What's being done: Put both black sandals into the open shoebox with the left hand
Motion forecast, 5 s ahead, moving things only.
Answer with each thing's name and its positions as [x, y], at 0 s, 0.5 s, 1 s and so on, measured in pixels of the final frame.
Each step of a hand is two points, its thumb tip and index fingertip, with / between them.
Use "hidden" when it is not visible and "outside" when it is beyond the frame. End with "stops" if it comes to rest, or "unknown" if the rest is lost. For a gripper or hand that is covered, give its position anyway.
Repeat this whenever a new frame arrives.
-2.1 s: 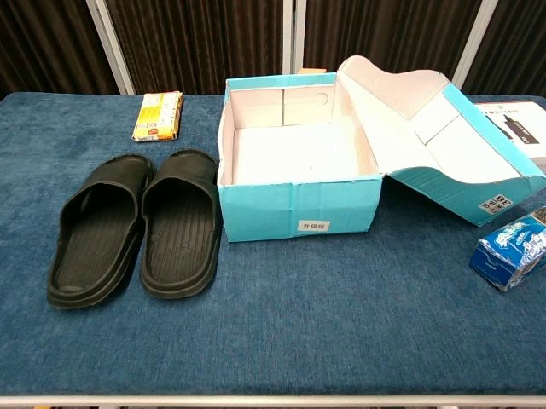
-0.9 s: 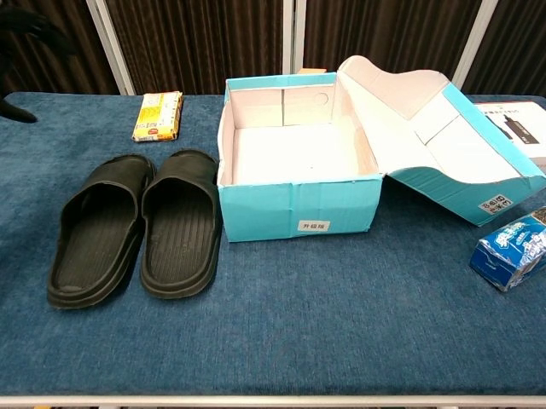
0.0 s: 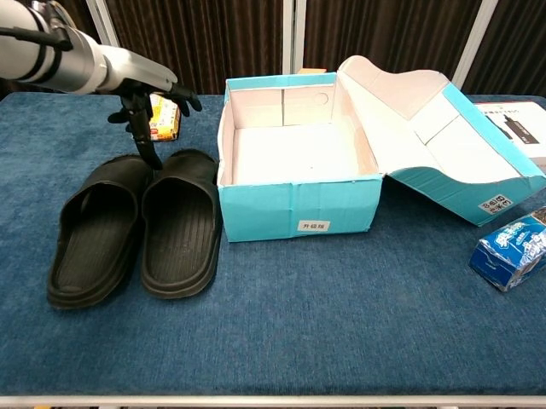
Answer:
black sandal: [181, 223] [181, 223] [180, 222] [186, 216] [167, 185] [163, 125] [229, 64] [307, 58] [335, 86] [333, 111] [333, 132]
left five-fingered robot hand: [160, 168]/[200, 109] [155, 183]/[193, 132] [157, 187]/[191, 143] [161, 181]/[183, 148] [141, 147]/[163, 116] [132, 87]/[150, 55] [189, 34]/[201, 4] [265, 38]/[273, 14] [293, 70]/[290, 44] [295, 97]/[287, 70] [295, 123]/[289, 91]

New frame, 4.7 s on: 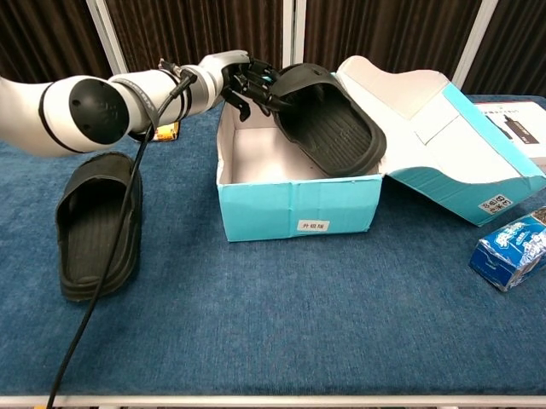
black sandal: [328, 119] [336, 140] [327, 147] [318, 153] [314, 155] stops
black sandal: [99, 226] [99, 226] [99, 226] [99, 226] [99, 226] [99, 226] [99, 226] [99, 226] [100, 226] [104, 210] [126, 89]
left five-fingered robot hand: [291, 107]/[283, 80] [298, 133]/[293, 98] [293, 148]/[297, 96] [289, 155]/[301, 89] [260, 121]/[273, 49] [155, 115]/[173, 44] [89, 169]/[114, 106] [93, 195]/[119, 138] [106, 197]/[125, 153] [92, 162]/[108, 135] [106, 48]/[108, 16]

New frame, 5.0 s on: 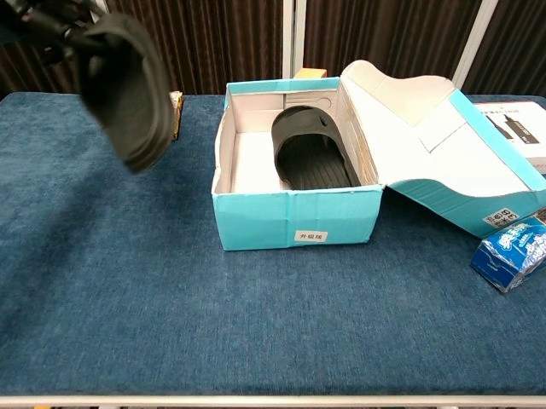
black sandal: [314, 155] [314, 155] [314, 155] [314, 155] [311, 156] [302, 157] [293, 155] stops
black sandal: [126, 89] [216, 91] [289, 98] [287, 123] [276, 131] [267, 133] [255, 130] [253, 130] [253, 130] [247, 135] [235, 140]
turquoise shoebox with hinged lid: [362, 160] [362, 160] [362, 160] [361, 160] [358, 159] [350, 158] [340, 157] [338, 157] stops
left five-fingered robot hand: [106, 48]/[108, 16] [197, 52]/[194, 24] [269, 63]/[263, 35] [263, 91]/[262, 60] [255, 108]/[257, 68] [250, 119]/[252, 58] [223, 102]/[230, 29] [216, 88]/[242, 25] [244, 91]/[269, 60] [255, 99]/[272, 93] [237, 112]/[248, 108]

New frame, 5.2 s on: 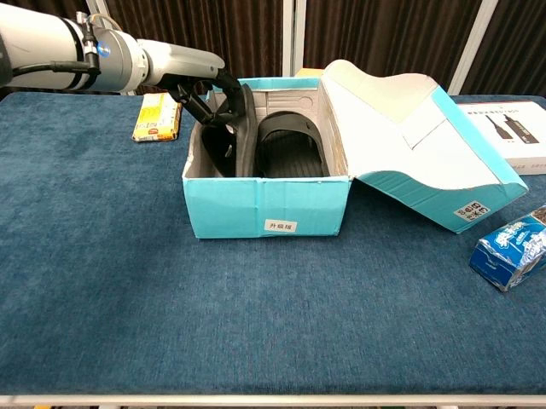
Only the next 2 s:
left five-fingered robot hand: [232, 118]/[241, 113] [232, 104]/[242, 102] outside outside outside

